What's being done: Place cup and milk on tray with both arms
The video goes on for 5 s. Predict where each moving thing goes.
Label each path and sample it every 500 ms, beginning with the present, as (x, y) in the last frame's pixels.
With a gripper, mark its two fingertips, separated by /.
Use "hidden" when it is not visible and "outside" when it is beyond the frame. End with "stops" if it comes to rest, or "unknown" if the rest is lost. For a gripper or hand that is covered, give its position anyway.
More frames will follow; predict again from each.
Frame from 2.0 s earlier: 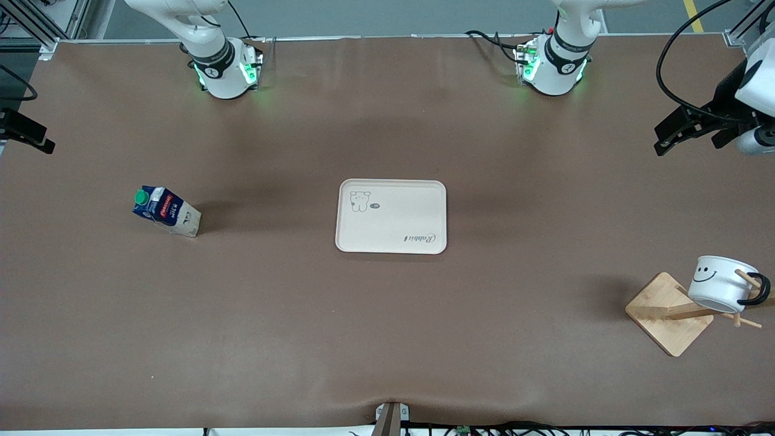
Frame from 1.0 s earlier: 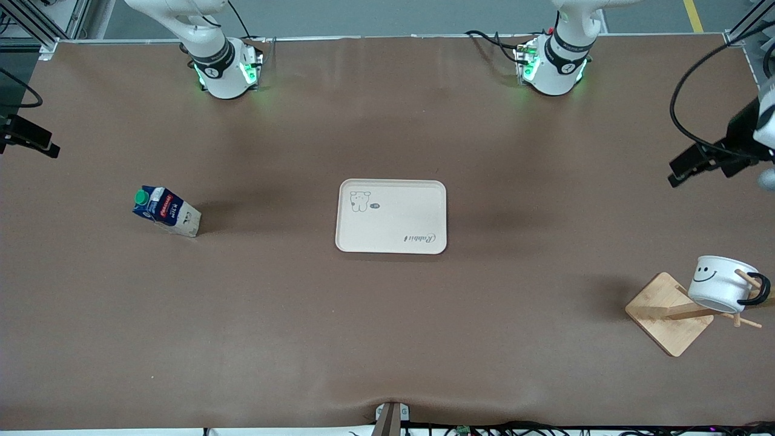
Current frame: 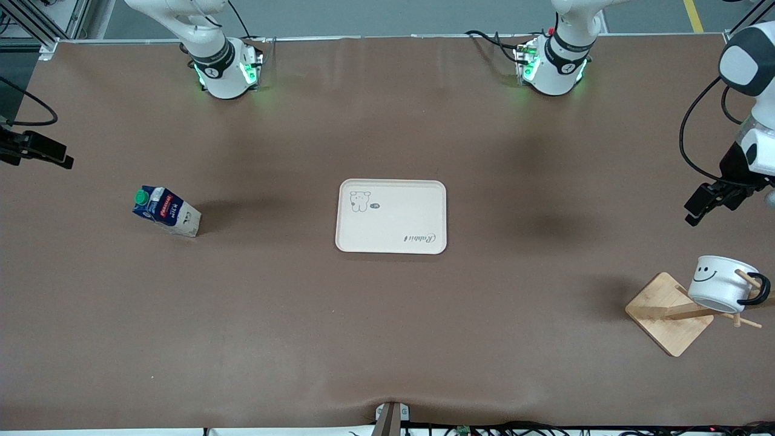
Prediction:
white smiley mug: (725, 283) (725, 283) (725, 283) (725, 283) (725, 283) (724, 286) (720, 284) (679, 266) (615, 247) (550, 224) (485, 201)
robot's left gripper: (692, 224)/(727, 209) (702, 239)/(741, 229) (697, 250)/(735, 244) (694, 257)/(730, 258) (700, 265)/(722, 266) (699, 269)/(704, 270) (697, 267)/(701, 268) (665, 246)/(667, 247) (599, 230)/(602, 231) (529, 211)/(531, 210) (467, 191)/(469, 189)
robot's right gripper: (21, 161)/(70, 164) (22, 162)/(71, 165) (29, 166)/(77, 169) (53, 186)/(97, 189) (66, 198)/(108, 202) (89, 202)/(128, 204) (106, 197)/(142, 205) (124, 193)/(157, 200) (136, 196)/(167, 204) (145, 199)/(163, 204) (127, 196)/(146, 201)

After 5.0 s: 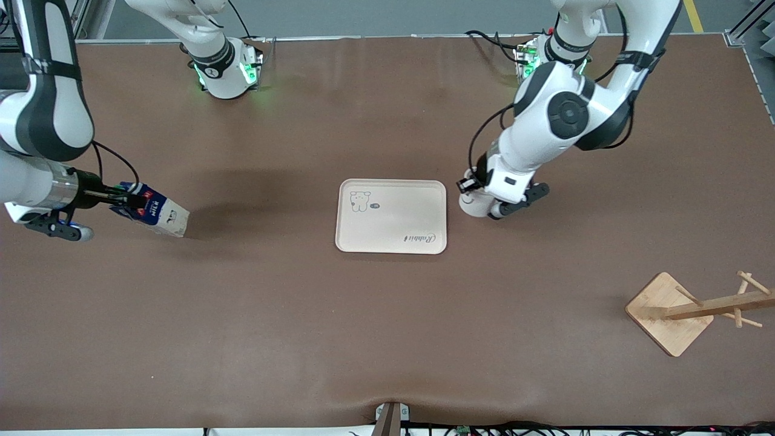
blue and white milk carton: (154, 210) (141, 218) (150, 216) (202, 210) (277, 201) (337, 200) (351, 203) stops
white smiley mug: (481, 200) (444, 184) (433, 188) (429, 190) stops
robot's left gripper: (464, 189)/(466, 188) (424, 184)/(426, 182) (415, 191)/(417, 189) (412, 199)/(418, 193) (410, 223)/(434, 203) (449, 239)/(479, 217) (506, 244)/(544, 226) (574, 243)/(620, 230) (601, 227)/(650, 217) (636, 186)/(690, 184) (641, 150)/(694, 149)
robot's right gripper: (125, 196)/(144, 201) (111, 203)/(131, 208) (119, 201)/(140, 205) (177, 196)/(199, 202) (264, 185)/(286, 188) (329, 180)/(349, 183) (340, 188)/(361, 191) (335, 188)/(369, 193) (326, 178)/(363, 183) (274, 196)/(313, 206) (191, 202)/(233, 210)

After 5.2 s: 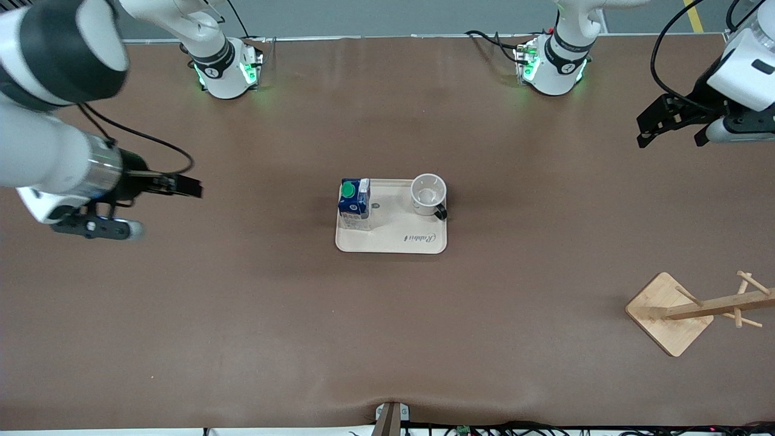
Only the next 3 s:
robot's left gripper: (642, 144)/(694, 142) (654, 138)/(706, 137) (658, 139)/(711, 137) (656, 147)/(708, 144) (657, 145)/(709, 141) (663, 136)/(716, 131) (663, 133)/(716, 128)
robot's right gripper: (154, 187)/(197, 191) (55, 174)/(99, 170) (10, 160)/(62, 159) (47, 158)/(92, 165) (38, 152)/(83, 159) (28, 151)/(74, 158) (28, 153)/(73, 161)

